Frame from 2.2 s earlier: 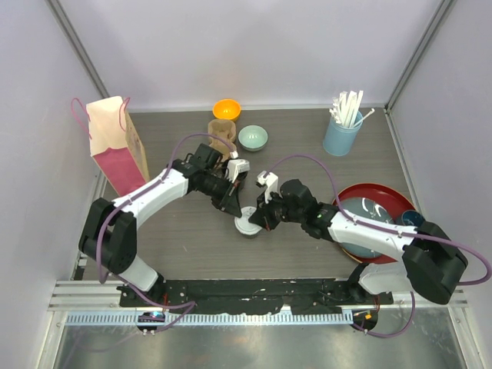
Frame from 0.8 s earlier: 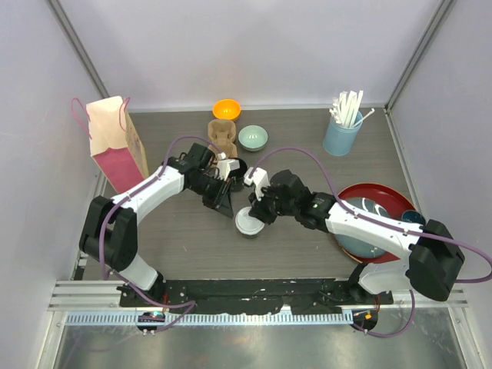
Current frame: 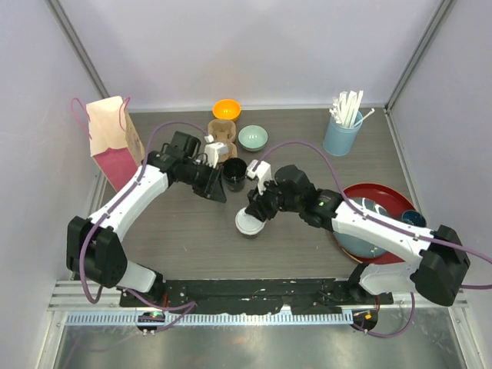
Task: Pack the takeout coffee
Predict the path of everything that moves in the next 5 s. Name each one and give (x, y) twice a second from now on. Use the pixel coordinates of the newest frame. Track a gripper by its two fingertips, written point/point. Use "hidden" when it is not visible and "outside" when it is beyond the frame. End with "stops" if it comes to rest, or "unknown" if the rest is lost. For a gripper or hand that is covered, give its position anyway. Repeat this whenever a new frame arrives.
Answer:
robot's left gripper: (223, 198)/(226, 200) (206, 168)/(217, 171) (200, 160)/(213, 163) (196, 158)/(209, 162) (197, 160)/(210, 163) (198, 161)/(211, 164) (200, 162)/(212, 165) (211, 167)/(219, 168) (217, 172)/(223, 171) stops
robot's right gripper: (246, 211)/(252, 203) (251, 183)/(264, 173) (236, 157)/(243, 148) (235, 162)/(238, 153) (236, 165)/(237, 161) (237, 163)/(237, 162) (237, 159)/(237, 158) (238, 158)/(238, 158) (238, 161)/(239, 159) (237, 158)/(237, 157) (235, 155)/(238, 149)

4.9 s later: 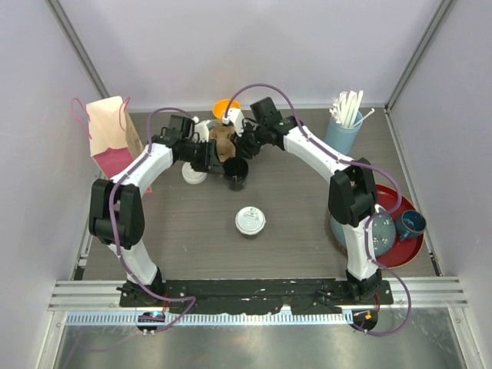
robot's left gripper: (218, 172)/(224, 171) (218, 172)/(224, 171) (218, 172)/(224, 172) (218, 172)/(222, 172) (221, 172)/(226, 171) (217, 169)/(224, 169) (221, 153)/(228, 156) (222, 154)/(227, 156) (224, 157)/(229, 158) (228, 160)/(228, 160) (230, 164)/(230, 165)
robot's right gripper: (236, 156)/(239, 150) (237, 160)/(238, 157) (238, 160)/(239, 158) (239, 157)/(239, 156) (241, 161)/(241, 160) (242, 158)/(242, 157) (240, 158)/(240, 157) (239, 158)/(239, 157) (239, 159)/(240, 158) (239, 161)/(240, 159) (239, 151)/(247, 143)

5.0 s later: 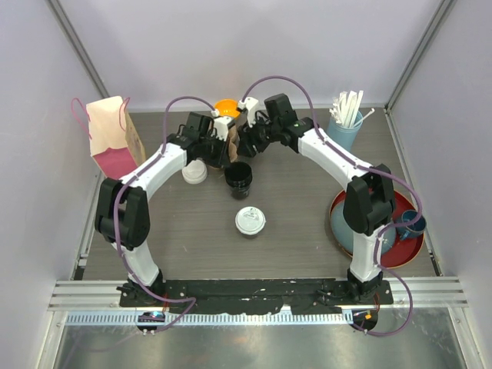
robot's right gripper: (238, 153)/(246, 144) (242, 149)/(249, 143) (245, 161)/(250, 156) (246, 166)/(251, 161) (247, 162)/(253, 158) (246, 164)/(252, 162) (245, 166)/(250, 165) (244, 168)/(249, 166) (246, 172)/(250, 171) (246, 174)/(251, 172) (250, 164)/(256, 160)

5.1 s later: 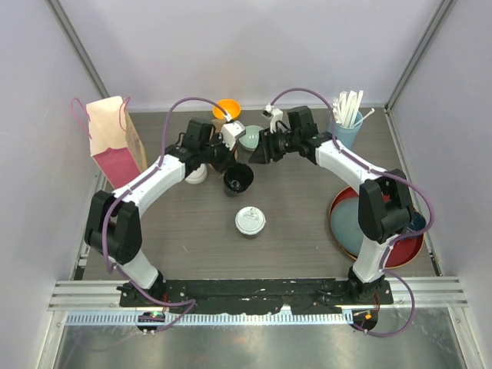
black coffee cup: (238, 180) (241, 182) (241, 181) (238, 181) (233, 178) (225, 174) (216, 170) (208, 172) (203, 175) (205, 175) (215, 178)
robot's left gripper: (236, 163)/(236, 163) (239, 165)/(239, 165) (239, 164)/(239, 164) (240, 166)/(240, 166) (239, 164)/(239, 164) (235, 160)/(235, 160) (219, 153)/(220, 153) (211, 158)/(211, 158) (205, 160)/(205, 160) (206, 160)/(206, 160) (209, 161)/(209, 161)
robot's right gripper: (251, 161)/(256, 158) (248, 163)/(253, 162) (246, 165)/(250, 164) (246, 168)/(249, 168) (247, 167)/(249, 168) (250, 151)/(255, 149) (245, 157)/(251, 154) (221, 166)/(232, 161) (212, 172)/(224, 169) (212, 176)/(214, 176) (222, 175)/(224, 175)

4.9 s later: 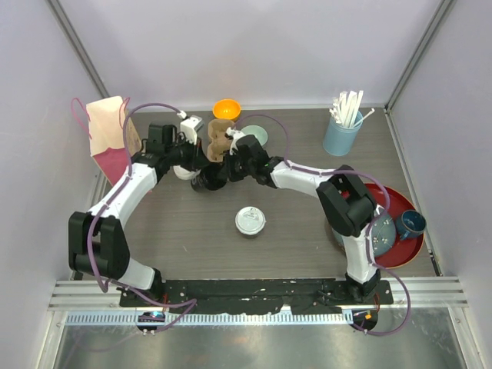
black coffee cup: (210, 177) (234, 182) (247, 182) (245, 183) (243, 182) (241, 181) (241, 181) (244, 184) stops
robot's left gripper: (208, 162)/(208, 162) (214, 165)/(214, 165) (219, 170)/(224, 172) (229, 171)/(236, 175) (234, 172)/(235, 172) (233, 168)/(233, 168) (234, 168)/(234, 168) (238, 171)/(238, 171) (242, 169)/(242, 169) stops
robot's right gripper: (220, 176)/(221, 176) (245, 182)/(247, 181) (258, 179)/(259, 178) (256, 179)/(257, 179) (254, 179)/(255, 179) (247, 182)/(259, 176) (249, 172)/(264, 165) (261, 158)/(270, 154) (251, 168)/(257, 166) stops

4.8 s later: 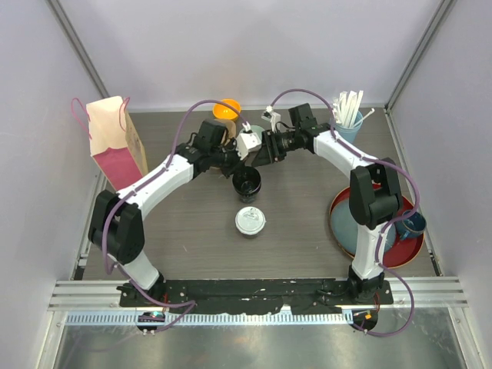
robot's right gripper: (252, 166)/(256, 164) (252, 171)/(256, 170) (251, 172)/(254, 170) (253, 178)/(257, 176) (255, 174)/(261, 172) (270, 160)/(277, 158) (267, 178)/(272, 178) (263, 178)/(266, 179) (263, 183)/(264, 184) stops

